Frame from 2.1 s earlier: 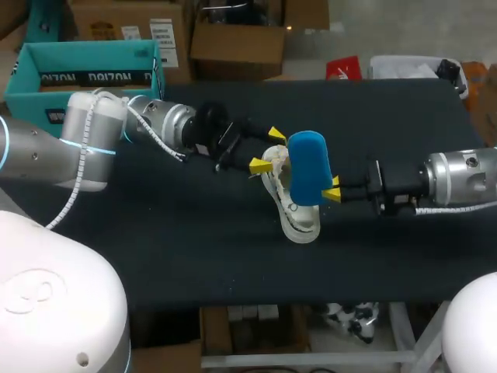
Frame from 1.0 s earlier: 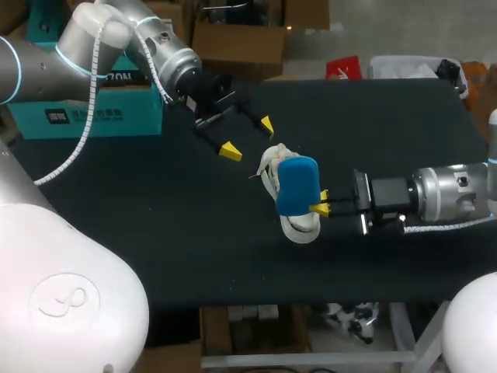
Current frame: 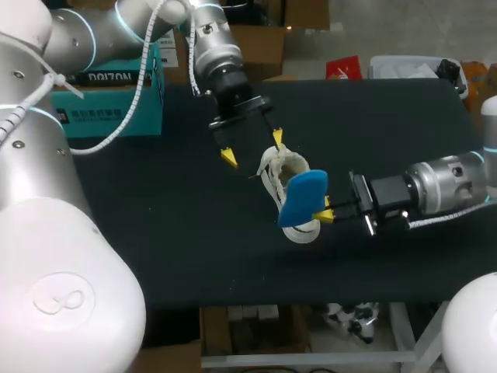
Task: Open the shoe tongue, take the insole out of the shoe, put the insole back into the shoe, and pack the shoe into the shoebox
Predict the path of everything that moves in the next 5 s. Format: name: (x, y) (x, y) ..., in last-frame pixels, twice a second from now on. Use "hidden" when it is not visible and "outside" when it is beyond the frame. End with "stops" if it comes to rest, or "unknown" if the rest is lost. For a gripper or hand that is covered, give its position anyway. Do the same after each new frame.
robot's left gripper: (257, 150) (255, 146) (255, 144) (253, 145) (253, 146) (254, 145) (247, 153) (250, 168) (259, 184) (271, 190) (282, 193)
robot's right gripper: (318, 215) (321, 216) (321, 217) (321, 218) (321, 218) (320, 217) (314, 215) (319, 208) stops

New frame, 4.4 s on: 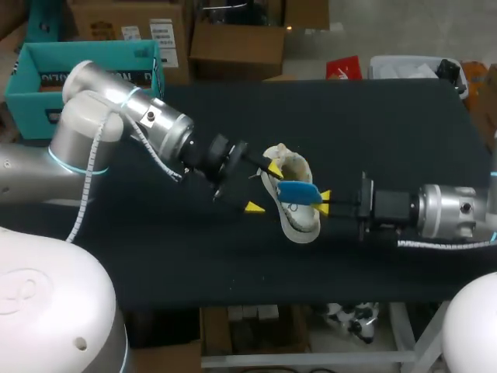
robot's left gripper: (268, 189) (281, 193) (284, 190) (284, 188) (287, 188) (286, 190) (282, 186) stops

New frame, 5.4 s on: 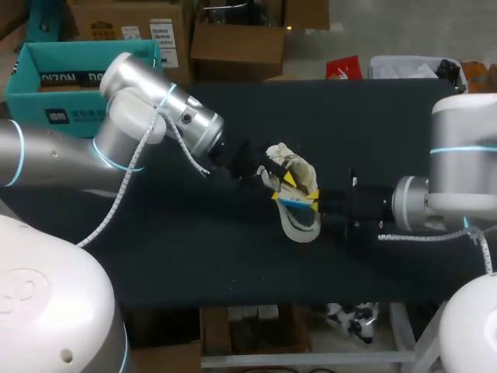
blue and white insole: (297, 202) (301, 202) (301, 201) (301, 201) (304, 200) stops

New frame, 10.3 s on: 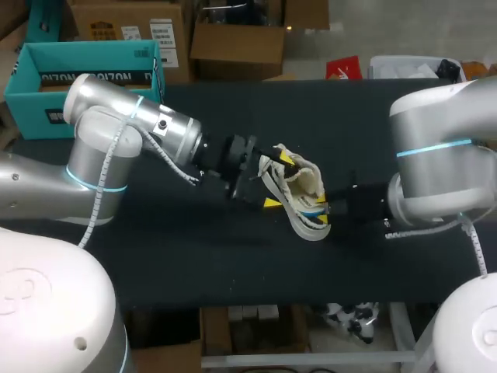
robot's left gripper: (281, 181) (264, 172) (250, 168) (234, 161) (229, 160) (227, 167) (244, 179) (250, 184) (271, 193) stops
robot's right gripper: (323, 211) (319, 212) (306, 209) (305, 218) (309, 208) (328, 199) (345, 189) (355, 187) (368, 181) (382, 179) (394, 178)

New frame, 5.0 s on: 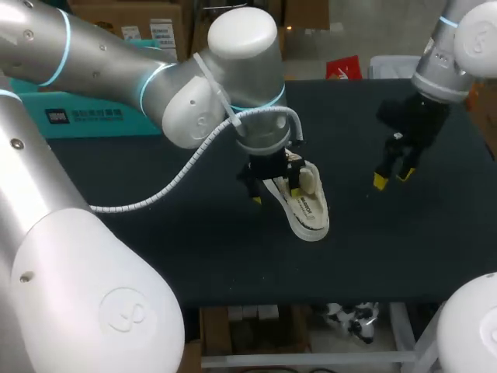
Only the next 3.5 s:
white and black sneaker: (295, 191) (284, 186) (272, 180) (245, 143) (214, 98) (160, 63) (89, 34) (80, 59)
robot's left gripper: (274, 192) (278, 188) (268, 172) (256, 149) (216, 89) (122, 10) (69, 12) (64, 38)
robot's right gripper: (394, 178) (401, 185) (407, 187) (411, 169) stops

